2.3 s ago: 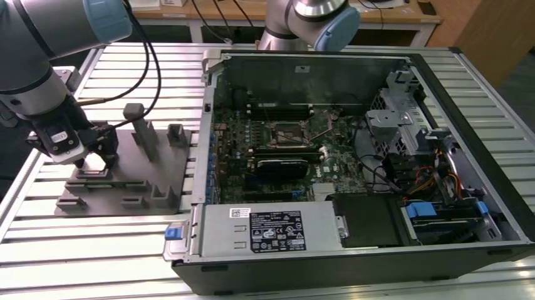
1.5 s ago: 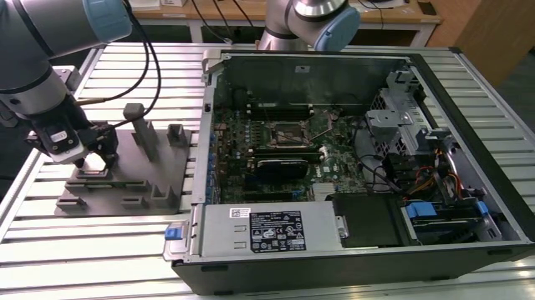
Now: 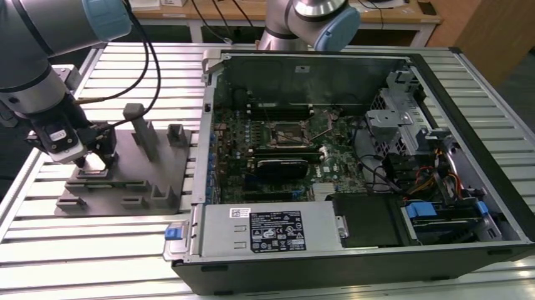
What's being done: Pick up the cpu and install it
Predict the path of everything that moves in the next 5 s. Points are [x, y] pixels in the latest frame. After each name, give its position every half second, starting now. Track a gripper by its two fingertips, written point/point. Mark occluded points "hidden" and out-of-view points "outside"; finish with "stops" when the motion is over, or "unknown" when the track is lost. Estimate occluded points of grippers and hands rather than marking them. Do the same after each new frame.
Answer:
square silver CPU: [94, 164] [94, 164] [93, 163] [92, 162] [91, 159] [89, 156] [87, 153] [85, 150] [82, 147] [79, 144] [76, 140]
gripper: [112, 166]/[89, 167] [112, 166]/[89, 167] [112, 165]/[89, 167] [111, 164]/[88, 165] [109, 162]/[86, 163] [108, 160]/[84, 161] [106, 157]/[82, 158] [104, 155]/[80, 156] [102, 152]/[78, 153] [100, 149]/[76, 150] [98, 147]/[74, 148]

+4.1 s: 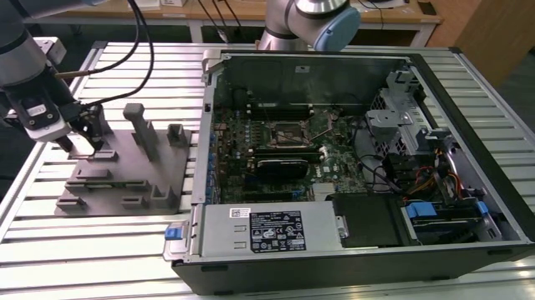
square silver CPU: [82, 147] [79, 143] [75, 139] [72, 135] [69, 132] [66, 127] [63, 124] [60, 120] [57, 115] [54, 110] [51, 106]
gripper: [102, 151]/[78, 152] [100, 149]/[76, 150] [98, 146]/[73, 148] [93, 140]/[68, 141] [91, 137]/[65, 138] [88, 133]/[62, 135] [86, 130]/[60, 131] [84, 126]/[57, 128] [81, 122]/[54, 124] [79, 118]/[51, 119] [76, 113]/[48, 114]

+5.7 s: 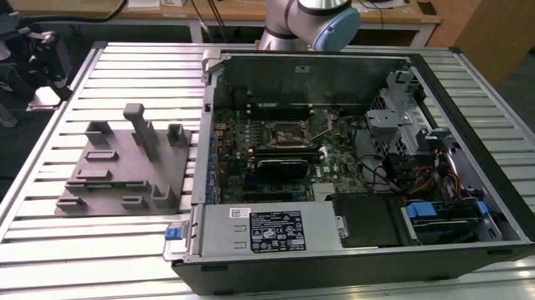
square silver CPU: [44, 98] [40, 92] [36, 85] [31, 79] [29, 76] [29, 75] [35, 75] [40, 74] [45, 74] [50, 73] [58, 73]
gripper: [71, 105]/[42, 107] [68, 99]/[38, 101] [64, 93]/[34, 94] [60, 86]/[30, 88] [58, 82]/[27, 84] [58, 82]/[27, 84] [61, 82]/[30, 84] [66, 82]/[35, 84] [71, 81]/[40, 83] [77, 81]/[46, 83] [84, 80]/[53, 82]

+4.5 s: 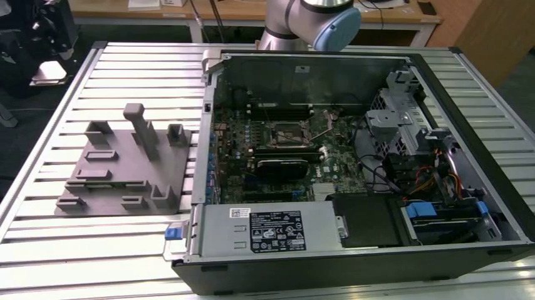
square silver CPU: [50, 73] [58, 73] [65, 72] [72, 71] [79, 71] [86, 70] [92, 69] [98, 68] [103, 68] [109, 67] [114, 67]
gripper: [77, 81]/[46, 83] [84, 80]/[53, 82] [91, 80]/[60, 82] [97, 79]/[66, 81] [103, 79]/[73, 81] [109, 78]/[79, 80] [115, 78]/[85, 79] [121, 77]/[91, 79] [127, 77]/[97, 78] [132, 76]/[102, 78] [137, 76]/[107, 78]

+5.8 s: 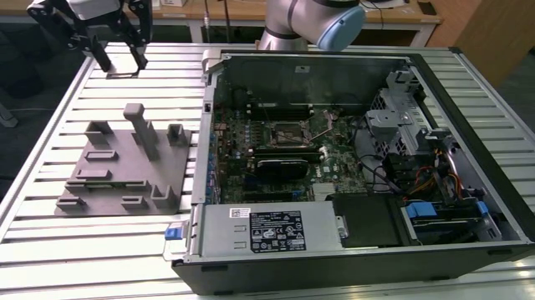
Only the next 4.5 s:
square silver CPU: [123, 66] [128, 66] [135, 65] [143, 65] [151, 64] [159, 63] [167, 62] [176, 62] [184, 60] [193, 59]
gripper: [145, 75]/[115, 77] [150, 75]/[120, 77] [157, 74]/[127, 76] [164, 74]/[135, 76] [171, 73]/[143, 75] [178, 72]/[150, 74] [186, 72]/[158, 74] [194, 71]/[166, 73] [201, 70]/[173, 72] [210, 69]/[182, 71]

